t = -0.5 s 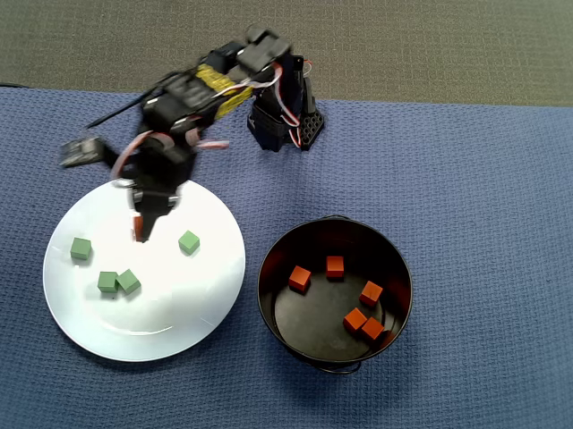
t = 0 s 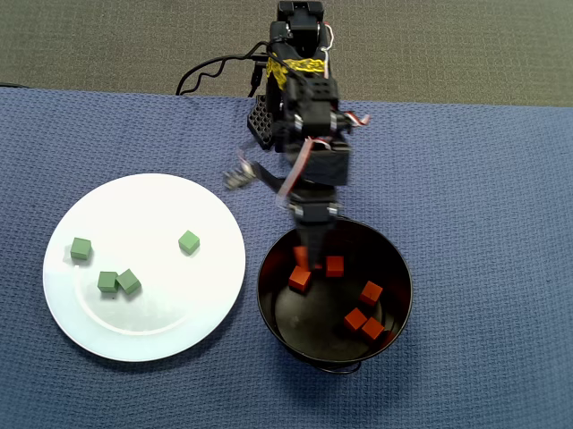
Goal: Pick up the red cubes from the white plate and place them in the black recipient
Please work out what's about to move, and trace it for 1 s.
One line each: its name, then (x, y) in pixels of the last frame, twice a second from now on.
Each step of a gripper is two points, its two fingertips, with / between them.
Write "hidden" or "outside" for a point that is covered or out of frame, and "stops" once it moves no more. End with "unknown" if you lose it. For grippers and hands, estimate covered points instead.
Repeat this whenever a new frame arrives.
red cube: (305, 257) (328, 307) (328, 307)
gripper: (306, 259)/(306, 261) (275, 236)/(274, 244) (249, 203)/(249, 203)

